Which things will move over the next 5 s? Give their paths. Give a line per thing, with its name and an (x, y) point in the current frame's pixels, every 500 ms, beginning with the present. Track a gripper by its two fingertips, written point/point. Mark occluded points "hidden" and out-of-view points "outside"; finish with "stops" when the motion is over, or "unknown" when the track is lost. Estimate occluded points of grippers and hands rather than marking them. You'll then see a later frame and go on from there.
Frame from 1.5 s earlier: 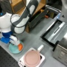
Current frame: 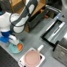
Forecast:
gripper: (9, 42)/(14, 45) (8, 42)/(14, 45) (6, 39)/(12, 43) (6, 36)/(12, 41) (8, 35)/(14, 40) (10, 33)/(16, 38) (13, 30)/(19, 35) (17, 28)/(23, 33) (20, 27)/(27, 31) (28, 24)/(34, 29) (33, 22)/(41, 26)

